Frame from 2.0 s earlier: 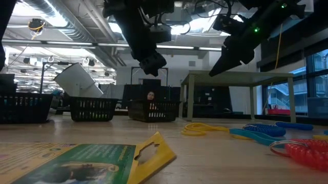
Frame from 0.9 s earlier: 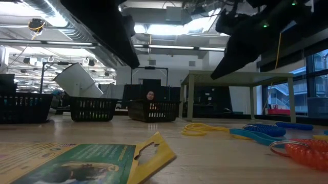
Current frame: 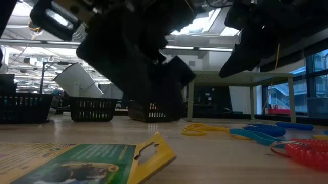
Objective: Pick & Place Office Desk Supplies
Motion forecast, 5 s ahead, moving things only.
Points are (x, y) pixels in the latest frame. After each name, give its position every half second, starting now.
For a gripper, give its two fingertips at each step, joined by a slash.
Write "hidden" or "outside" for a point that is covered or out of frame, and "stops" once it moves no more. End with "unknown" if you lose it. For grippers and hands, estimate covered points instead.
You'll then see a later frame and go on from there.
yellow and green crayon box: (67, 166) (67, 166) (86, 168) (130, 144) (177, 70) (189, 18) (172, 42) (157, 80) (153, 97) (148, 106) (148, 106)
robot's left gripper: (178, 114)/(147, 99) (176, 155)/(130, 138) (136, 156)/(107, 145) (153, 107)/(153, 106) (189, 20)/(189, 20) outside (162, 31)/(162, 31) (157, 67)/(157, 67) (157, 76)/(159, 76) (156, 73)/(159, 74) (163, 70)/(168, 70)
robot's right gripper: (221, 71)/(220, 74) (221, 70)/(220, 74) (221, 71)/(220, 74) (221, 71)/(220, 74) (219, 71)/(218, 74) (212, 68)/(214, 69) (209, 65)/(213, 64) (209, 66)/(212, 65) (209, 66)/(212, 65) (208, 70)/(210, 69) (212, 74)/(212, 75)

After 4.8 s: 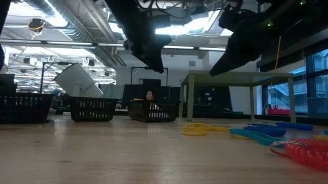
yellow cord: (201, 130) (201, 130) (201, 130) (201, 130) (200, 129) (205, 120) (208, 100) (191, 64) (174, 43) (128, 80) (63, 74)
robot's left gripper: (158, 71)/(162, 72) (172, 84)/(177, 84) (197, 111)/(201, 114) (197, 122)/(200, 124) (199, 123)/(199, 123) (207, 106)/(207, 106) (209, 51)/(209, 51) (182, 7)/(182, 7) (170, 9)/(170, 9) (132, 52)/(132, 52) (51, 42)/(51, 42)
robot's right gripper: (210, 73)/(210, 74) (221, 78)/(220, 79) (242, 84)/(239, 85) (243, 84)/(240, 85) (241, 83)/(238, 84) (241, 83)/(238, 84) (238, 82)/(236, 82) (231, 78)/(230, 78) stops

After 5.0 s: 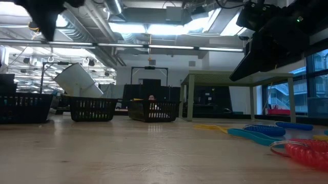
yellow cord: (63, 74) (57, 70) (47, 53) (38, 55) hidden hidden hidden hidden hidden hidden hidden
robot's left gripper: (51, 42)/(51, 42) (47, 36)/(47, 36) (48, 27)/(49, 27) (45, 31)/(45, 31) (23, 54)/(23, 54) (22, 63)/(25, 62) (66, 58)/(71, 55) (117, 54)/(121, 51) (150, 61)/(154, 57) (182, 62)/(189, 56) (181, 61)/(188, 55)
robot's right gripper: (231, 78)/(230, 78) (230, 77)/(230, 77) (228, 74)/(227, 74) (228, 75)/(227, 75) (228, 75)/(227, 75) (228, 75)/(227, 75) (231, 76)/(230, 77) (249, 96)/(246, 97) (260, 101)/(253, 102) (262, 102)/(256, 104) (262, 126)/(253, 125)

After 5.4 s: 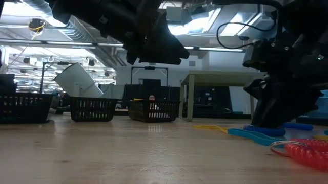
blue coil keychain: (264, 130) (268, 125) (223, 70) (212, 59) (202, 50) (199, 46) (199, 46) (199, 47) (167, 57) (134, 67) (102, 77)
robot's left gripper: (181, 61)/(187, 56) (181, 61)/(187, 56) (183, 57)/(190, 51) (185, 54)/(195, 45) (189, 49)/(199, 39) (190, 50)/(197, 43) (193, 48)/(193, 47) (192, 48)/(193, 48) (189, 53)/(189, 53) (167, 62)/(168, 62) (98, 77)/(98, 77)
robot's right gripper: (259, 135)/(254, 133) (257, 119)/(256, 119) (217, 61)/(216, 61) (202, 44)/(202, 44) (199, 41)/(198, 41) (197, 36)/(197, 36) (197, 36)/(197, 36) (200, 32)/(197, 34) (209, 36)/(205, 37) (227, 55)/(220, 58) (226, 56)/(220, 59)

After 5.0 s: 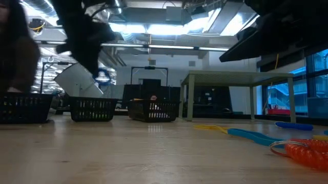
blue coil keychain: (102, 77) (95, 103) (94, 115) stops
yellow cord: (212, 128) (212, 128) (212, 128) (212, 128) (212, 128) (212, 128) (212, 128) (208, 85) (193, 53) (166, 51) (137, 49)
robot's left gripper: (98, 77)/(98, 77) (89, 88)/(91, 89) (118, 81)/(123, 81) (175, 72)/(177, 69) (210, 107)/(211, 110) (210, 127)/(209, 128) (207, 130)/(207, 131) (202, 79)/(202, 79) (187, 6)/(187, 6) outside (134, 49)/(134, 49)
robot's right gripper: (226, 56)/(220, 59) (225, 57)/(220, 60) (225, 57)/(220, 60) (227, 59)/(221, 62) (235, 47)/(227, 53) (242, 41)/(233, 51) (242, 41)/(233, 51) (243, 45)/(234, 53) stops

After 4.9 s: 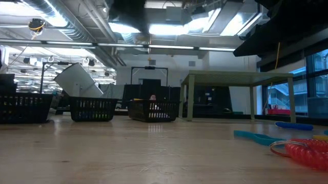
yellow cord: (143, 50) (109, 46) (75, 43) (48, 40) hidden hidden hidden hidden hidden hidden hidden
blue coil keychain: (294, 126) (294, 126) (294, 126) (294, 126) (294, 126) (294, 126) (294, 126) (296, 126) (296, 126) (291, 123) (285, 120)
robot's left gripper: (151, 37)/(151, 37) (72, 53)/(72, 53) (65, 38)/(65, 38) (46, 32)/(46, 32) (18, 56)/(18, 56) (21, 61)/(25, 62) (74, 64)/(79, 62) (108, 50)/(113, 45) stops
robot's right gripper: (243, 44)/(234, 53) (241, 44)/(232, 53) (239, 47)/(231, 55) (239, 47)/(231, 55) (239, 47)/(231, 55) (239, 47)/(231, 55) (269, 87)/(262, 92) (279, 117)/(283, 116) (283, 129)/(286, 125) (284, 128)/(284, 128) (260, 113)/(260, 113)

